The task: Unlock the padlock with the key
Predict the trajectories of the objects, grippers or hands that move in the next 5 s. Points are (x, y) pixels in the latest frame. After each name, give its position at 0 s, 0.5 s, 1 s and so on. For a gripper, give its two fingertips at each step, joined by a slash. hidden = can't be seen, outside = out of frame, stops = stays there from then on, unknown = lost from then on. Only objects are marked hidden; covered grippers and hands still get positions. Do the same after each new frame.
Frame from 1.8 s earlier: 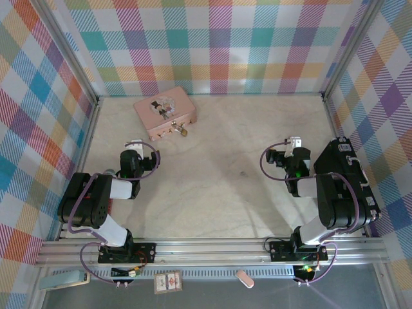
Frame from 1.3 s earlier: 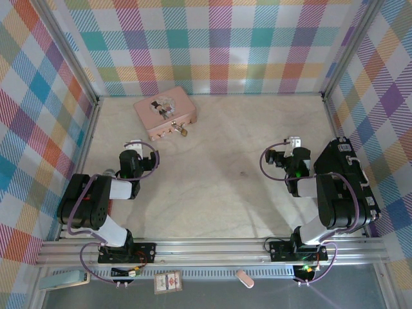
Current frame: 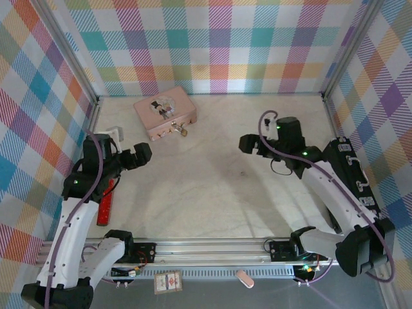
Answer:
small silver key: (243, 174) (243, 174) (243, 174) (243, 174) (243, 174) hidden hidden hidden (210, 131) (212, 130) (214, 131)
robot's left gripper: (123, 154)/(146, 148) (129, 164)/(152, 158) (131, 167)/(154, 162) (129, 167)/(153, 162) (130, 168)/(153, 162) (130, 168)/(153, 162) (130, 168)/(154, 163) (149, 163)/(167, 156) (180, 143)/(188, 138) (203, 139)/(207, 136) (210, 131)/(212, 129)
robot's right gripper: (243, 142)/(262, 145) (229, 165)/(250, 164) (230, 174)/(245, 171) (239, 174)/(247, 171) (240, 175)/(246, 172) (242, 174)/(244, 173) (237, 166)/(237, 165) (215, 147)/(215, 147) (210, 132)/(210, 132) (213, 130)/(213, 130) (215, 132)/(215, 132)

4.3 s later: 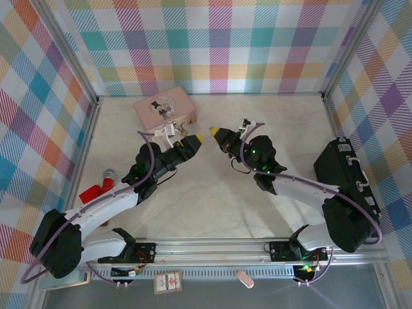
robot's left gripper: (197, 140)/(202, 137) (210, 134)/(213, 132) (211, 131)/(212, 129) (212, 133)/(213, 131) (213, 132)/(214, 131) (214, 133)/(215, 132) (212, 136)/(213, 134) (213, 136)/(214, 135) (213, 137)/(214, 136) (204, 138)/(204, 138) (185, 184)/(185, 184)
robot's right gripper: (212, 131)/(212, 131) (214, 130)/(214, 130) (216, 132)/(216, 132) (216, 131)/(216, 132) (216, 132)/(216, 132) (217, 132)/(217, 132) (217, 132)/(217, 133) (217, 132)/(217, 133) (216, 134)/(216, 135) (238, 133)/(244, 139) (241, 146)/(249, 153)

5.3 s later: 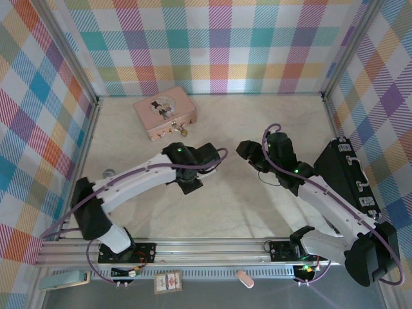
small silver key: hidden hidden (214, 162) (214, 162) (214, 161) (217, 157) (214, 146) (213, 145) stops
robot's left gripper: (186, 180)/(186, 180) (192, 167)/(192, 168) (206, 160)/(206, 160) (209, 161)/(209, 161) (209, 162)/(209, 162) (195, 151)/(203, 159) (197, 155)/(204, 153) (205, 151)/(209, 147) (208, 151)/(211, 148) (210, 149)/(211, 147) (210, 147)/(210, 147)
robot's right gripper: (238, 148)/(246, 154) (224, 154)/(229, 162) (212, 156)/(215, 162) (212, 157)/(214, 162) (212, 159)/(212, 159) (222, 154)/(222, 154) (218, 143)/(218, 143) stops

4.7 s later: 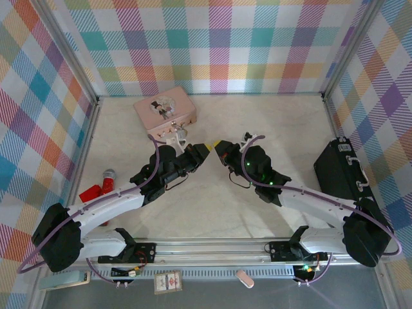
small silver key: (212, 145) (210, 143) (207, 147) (205, 151) (203, 154) (204, 154) (204, 155) (204, 155) (205, 156) (221, 154) (228, 158)
robot's left gripper: (210, 147)/(210, 147) (208, 144)/(208, 144) (197, 141)/(197, 141) (199, 153)/(199, 153) (201, 154)/(201, 154) (201, 154)/(201, 154) (202, 155)/(202, 155) (202, 155)/(202, 155) (189, 143)/(199, 149) (164, 143)/(175, 138) (173, 139)/(182, 132)
robot's right gripper: (214, 144)/(215, 144) (216, 144)/(218, 148) (227, 136)/(233, 141) (210, 146)/(213, 147) (209, 152)/(210, 151) (207, 156)/(208, 155) (206, 158)/(206, 157) (206, 158)/(206, 158) (209, 157)/(209, 157) (224, 158)/(225, 158) (229, 160)/(229, 160)

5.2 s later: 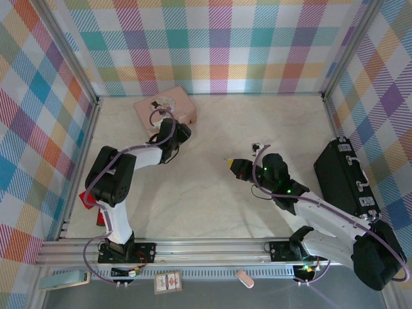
pink tin case: (165, 113) (165, 113) (165, 113) (165, 113) (187, 130) (200, 145) (202, 152) stops
brass padlock: hidden hidden hidden hidden (206, 161) (208, 173) (207, 179) (203, 178) (203, 179) (204, 182) (205, 185)
robot's left gripper: (177, 136)/(185, 129) (180, 133)/(185, 127) (181, 126)/(182, 124) (182, 129)/(183, 128) (196, 149)/(197, 149) (212, 173)/(213, 173) (209, 180)/(211, 180) (195, 184)/(203, 184) (198, 180)/(207, 180) (203, 180)/(207, 181) (207, 180)/(208, 180)

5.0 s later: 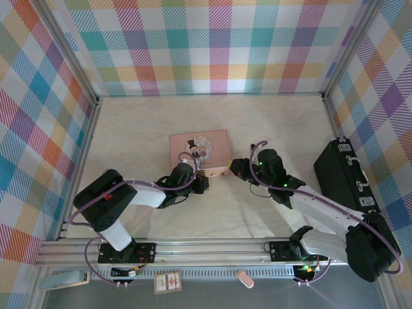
small silver key: (228, 162) (228, 174) (225, 180) (221, 179) (218, 177) (215, 176) (213, 175) (210, 175) stops
pink tin case: (200, 154) (202, 149) (199, 141) (195, 141) (192, 141) (189, 141) (188, 141) (187, 142) (187, 141) stops
brass padlock: (205, 185) (209, 180) (212, 170) (209, 169) (205, 168) (203, 167) stops
robot's left gripper: (207, 180)/(208, 180) (210, 174)/(211, 173) (212, 164)/(212, 163) (210, 160)/(210, 160) (203, 161)/(203, 160) (200, 162)/(201, 161) stops
robot's right gripper: (230, 164)/(230, 164) (229, 177)/(230, 177) (225, 181)/(225, 181) (223, 176)/(223, 177) (220, 174)/(220, 175) (216, 177)/(216, 177) (213, 179)/(213, 179) stops

